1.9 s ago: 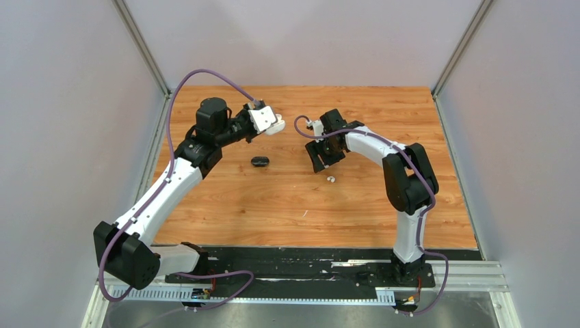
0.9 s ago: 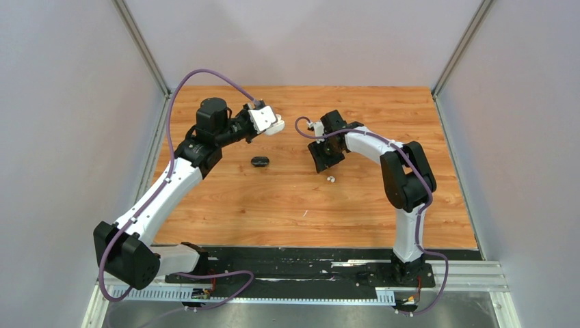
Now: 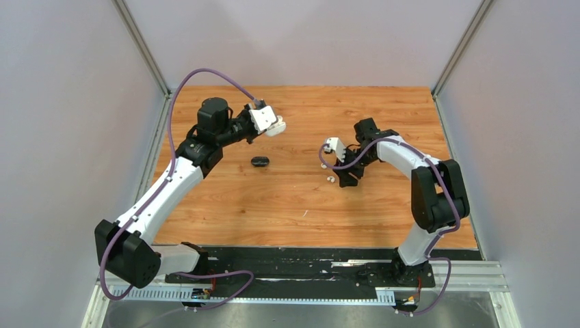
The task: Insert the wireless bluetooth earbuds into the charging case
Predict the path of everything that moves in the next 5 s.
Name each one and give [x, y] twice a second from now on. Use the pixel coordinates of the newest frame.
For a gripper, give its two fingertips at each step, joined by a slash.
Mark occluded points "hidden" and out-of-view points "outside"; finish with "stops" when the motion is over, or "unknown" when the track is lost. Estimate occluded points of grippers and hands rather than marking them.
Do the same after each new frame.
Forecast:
robot's right gripper: [340, 186]/[342, 174] [336, 181]/[335, 175] [332, 183]/[331, 180] [325, 172]/[325, 171] [333, 181]/[333, 182] [337, 179]/[340, 181] [346, 179]/[354, 180] [333, 187]/[342, 189] [335, 187]/[341, 189] [333, 188]/[339, 190] [331, 187]/[337, 188]

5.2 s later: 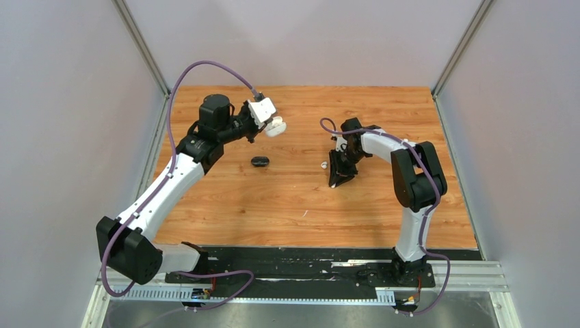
robot's right gripper: [331, 185]/[335, 185] [331, 183]/[335, 183] [332, 183]/[334, 183] [332, 184]/[341, 188] [347, 183]/[358, 186] [341, 181]/[351, 183] [340, 183]/[348, 184] [336, 186]/[341, 186] stops

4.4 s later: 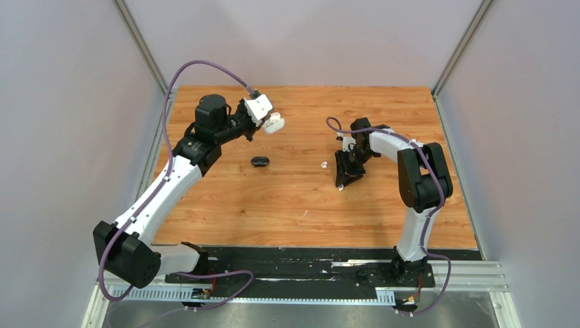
white charging case: [274, 124] [274, 124] [274, 124] [274, 124] [274, 124] [280, 129] [291, 134] stops
white earbud: [341, 186] [340, 186] [340, 187] [340, 188] [339, 186] [336, 144] [314, 123] hidden hidden hidden hidden
robot's left gripper: [270, 115]/[270, 115] [270, 116]/[270, 116] [270, 116]/[270, 116] [270, 116]/[270, 116] [270, 116]/[270, 116] [278, 120]/[278, 120] [291, 131]/[291, 131] [294, 131]/[294, 131] stops
robot's right gripper: [338, 185]/[343, 185] [338, 184]/[342, 185] [337, 185]/[342, 185] [337, 186]/[340, 186] [339, 186]/[340, 186] [339, 144]/[339, 143] [314, 126]/[314, 125] [302, 130]/[302, 129] [301, 138]/[301, 137] [303, 134]/[302, 133] [301, 139]/[301, 139]

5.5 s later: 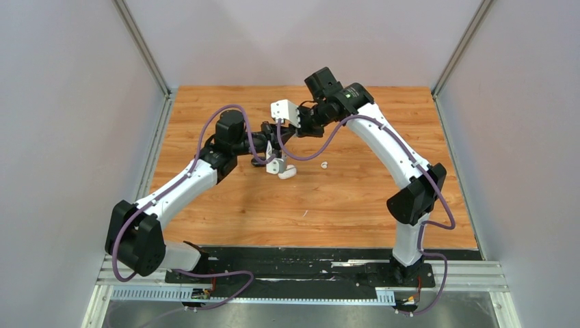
white charging case: [286, 172] [287, 177] [287, 174] [286, 170] [286, 170] [286, 170] [286, 170] [286, 170] [287, 169] [289, 146] [292, 121]
white earbud: hidden hidden hidden [337, 159] [339, 177] [340, 185] stops
robot's left gripper: [296, 131]/[296, 131] [288, 132]/[288, 132] [272, 134]/[276, 145] [281, 147]/[285, 152] [276, 152]/[282, 155] [273, 148]/[278, 152] [270, 149]/[276, 152] [261, 143]/[269, 145] [254, 143]/[262, 143] [256, 141]/[264, 140] [266, 119]/[273, 122]
robot's right gripper: [299, 137]/[299, 135] [304, 150]/[304, 149] [332, 152]/[332, 152] [338, 157]/[339, 156] [340, 185]/[340, 185] [343, 186]/[345, 183] [333, 161]/[342, 148] [295, 161]/[294, 146] [294, 176]/[289, 160] [290, 175]/[288, 168] [297, 127]/[298, 117]

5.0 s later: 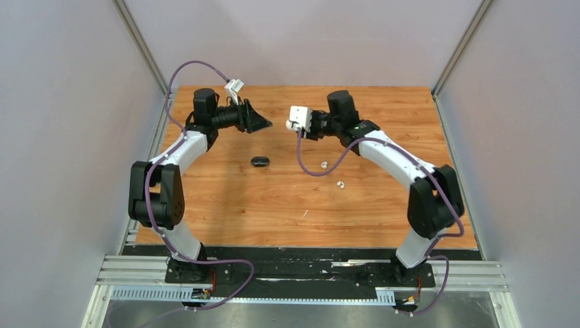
white charging case: [292, 124] [294, 103] [295, 103] [292, 104] [287, 106] [286, 106] [289, 115] [290, 121] stops
robot's left gripper: [265, 121]/[272, 123] [289, 114]/[291, 124] [291, 107]/[292, 116] [287, 106]/[289, 114] [290, 108]/[291, 112] [290, 109]/[291, 111] [290, 117]/[290, 121] [291, 124]/[291, 128] stops
robot's right gripper: [297, 132]/[298, 122] [296, 110]/[300, 99] [299, 111]/[302, 101] [296, 110]/[300, 100] [290, 114]/[293, 103] [288, 116]/[293, 102] [297, 118]/[305, 96] [294, 130]/[298, 116] [296, 120]/[303, 111] [306, 100]/[315, 91] [295, 125]/[298, 113]

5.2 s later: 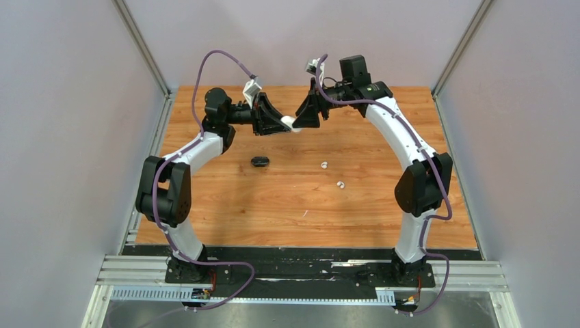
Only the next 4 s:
robot's left gripper: [292, 125]/[291, 129] [292, 126]/[292, 130] [293, 124]/[292, 128] [293, 122]/[292, 126] [293, 122]/[293, 126] [293, 120]/[293, 124] [285, 110]/[287, 119] [280, 106]/[283, 113] [282, 115]/[285, 121]
robot's right gripper: [294, 124]/[296, 114] [299, 109]/[304, 100] [299, 118]/[302, 107] [296, 123]/[298, 114] [300, 114]/[302, 107] [298, 113]/[298, 113] [298, 115]/[298, 114] [291, 121]/[291, 120] [287, 123]/[287, 122]

